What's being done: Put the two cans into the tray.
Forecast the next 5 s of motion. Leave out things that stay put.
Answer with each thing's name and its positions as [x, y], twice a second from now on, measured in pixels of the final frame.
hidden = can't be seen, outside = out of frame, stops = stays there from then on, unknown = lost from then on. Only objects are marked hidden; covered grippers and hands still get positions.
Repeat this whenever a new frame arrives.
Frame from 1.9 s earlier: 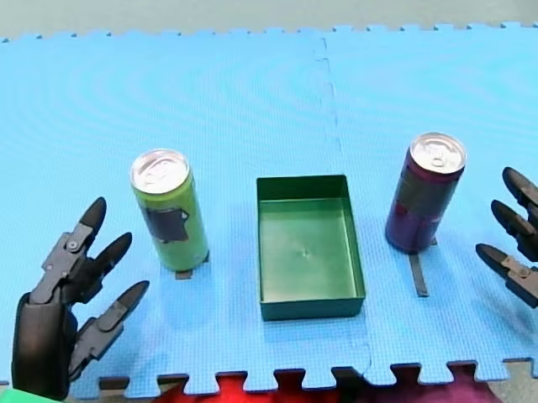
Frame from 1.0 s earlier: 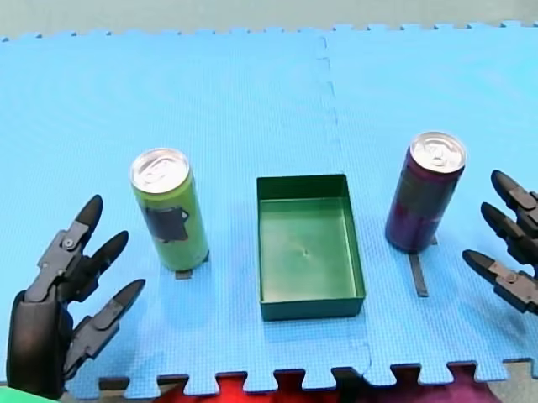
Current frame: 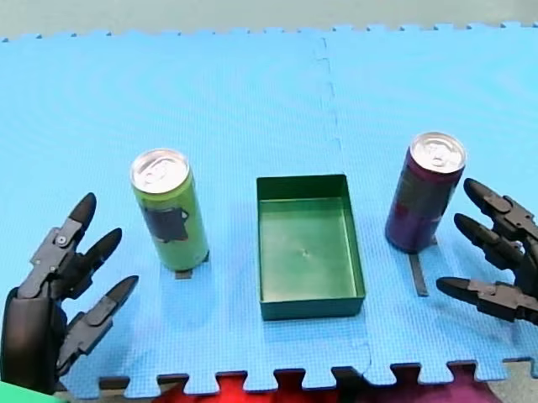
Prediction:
robot's right hand: [447, 248] [441, 239] [433, 230] [424, 224] [418, 216] [416, 215] [414, 215] [413, 212] [413, 212] [415, 211] [419, 200]

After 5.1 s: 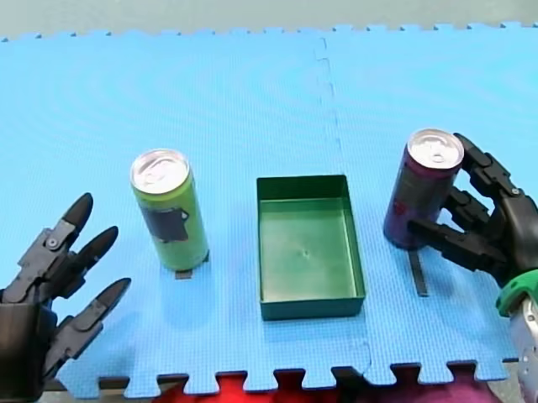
purple can: [422, 189] [421, 189] [420, 189] [414, 190] [414, 191] [414, 191] [414, 191] [414, 191] [416, 189] [418, 186] [420, 177]
robot's right hand: [420, 199] [418, 198] [414, 199] [404, 200] [402, 198] [402, 190] [401, 183] [401, 181] [403, 178] [408, 177] [409, 172]

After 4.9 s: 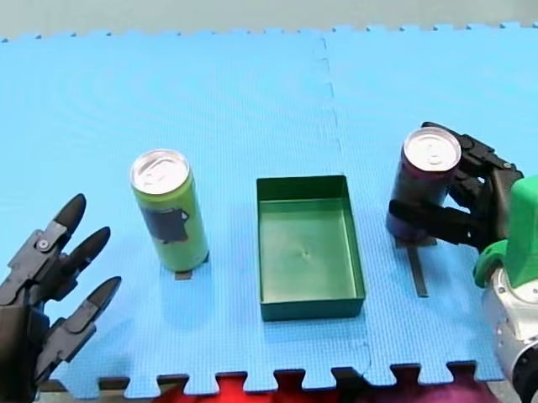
purple can: [422, 183] [410, 154] [400, 148] [386, 137] [379, 125] [377, 115] [365, 111] [350, 112] [334, 118] [330, 130] [323, 152]
robot's right hand: [410, 174] [403, 144] [391, 137] [377, 133] [370, 116] [371, 103] [356, 93] [342, 101] [320, 109] [312, 119] [303, 141]

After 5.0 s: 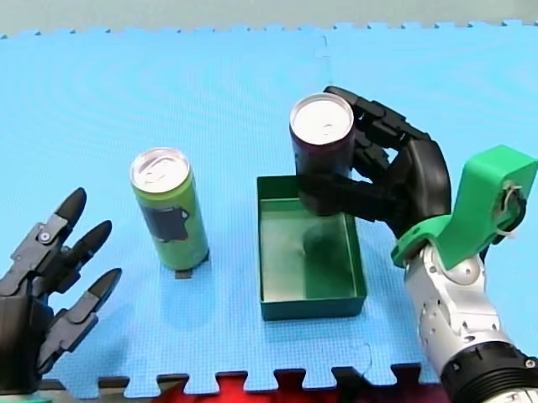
purple can: [323, 152] [321, 169] [318, 185] [316, 189] [317, 183] [316, 175] [310, 166] [318, 175] [325, 178] [323, 178] [321, 184]
robot's right hand: [303, 141] [298, 161] [298, 175] [296, 175] [298, 173] [296, 166] [293, 160] [301, 167] [307, 167] [304, 167] [302, 175]

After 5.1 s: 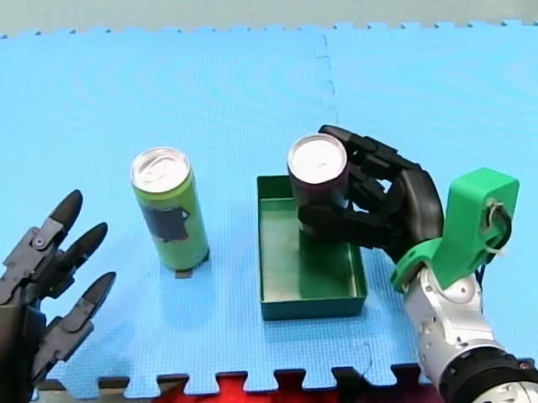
purple can: [320, 186] [323, 188] [328, 188] [329, 190] [327, 189] [316, 191] [305, 193] [299, 195] [296, 199] [291, 201] [291, 201]
robot's left hand: [105, 252] [102, 253] [100, 255] [101, 255] [102, 254] [102, 253] [101, 252] [99, 250] [96, 249] stops
robot's right hand: [302, 176] [305, 178] [310, 179] [310, 181] [309, 182] [305, 183] [287, 194] [282, 198] [278, 202] [281, 207] [284, 211]

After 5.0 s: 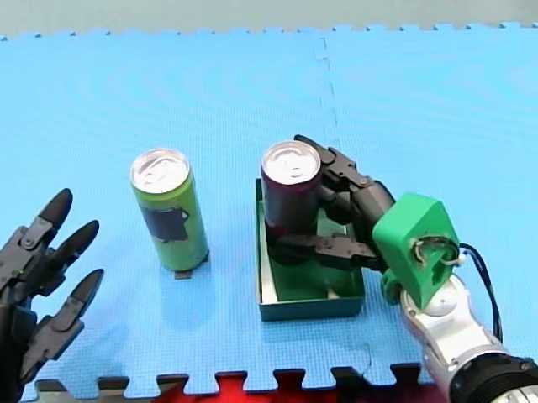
robot's left hand: [93, 251] [93, 251] [89, 249] [85, 246] [83, 243] [81, 242] [82, 240] [78, 241] [76, 241] [74, 242] [86, 244]
robot's right hand: [284, 211] [284, 209] [302, 190] [302, 191] [304, 190] [312, 192] [333, 198] [353, 192] [390, 189] [419, 194] [431, 191]

